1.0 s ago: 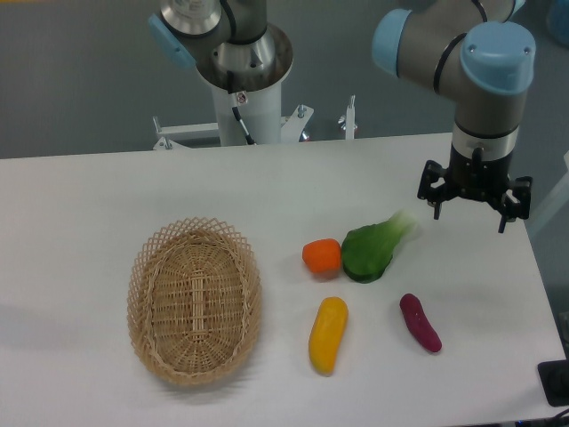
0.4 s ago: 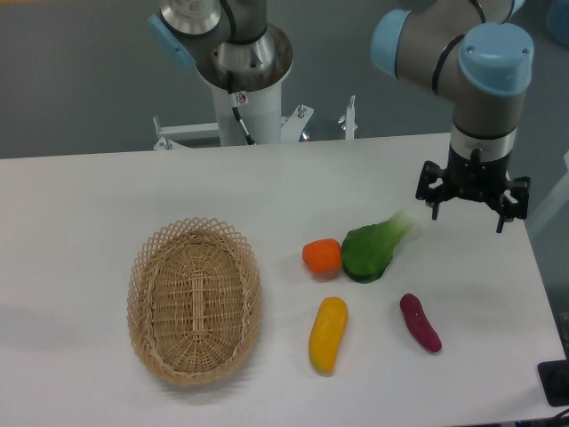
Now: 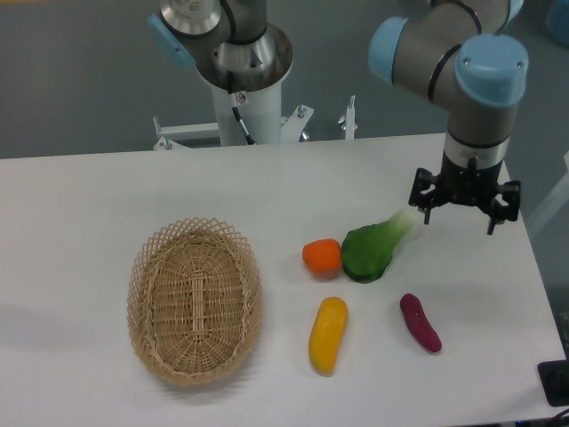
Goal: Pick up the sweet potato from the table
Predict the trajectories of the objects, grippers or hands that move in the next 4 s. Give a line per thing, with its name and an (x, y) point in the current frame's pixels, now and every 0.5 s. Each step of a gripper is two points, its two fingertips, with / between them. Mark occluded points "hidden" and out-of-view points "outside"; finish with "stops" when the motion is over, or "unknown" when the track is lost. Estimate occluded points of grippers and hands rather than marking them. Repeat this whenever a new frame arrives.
purple sweet potato: (420, 323) (420, 323) (420, 323) (420, 323) (420, 323) (420, 326) (426, 326) (442, 309) (441, 274)
gripper: (489, 228)/(431, 219) (471, 258)/(416, 257) (465, 298)/(415, 304) (448, 315)/(399, 322) (441, 318)/(396, 324) (430, 320)/(402, 324) (428, 322)/(411, 324) (453, 303)/(435, 303) (448, 257)/(430, 254)

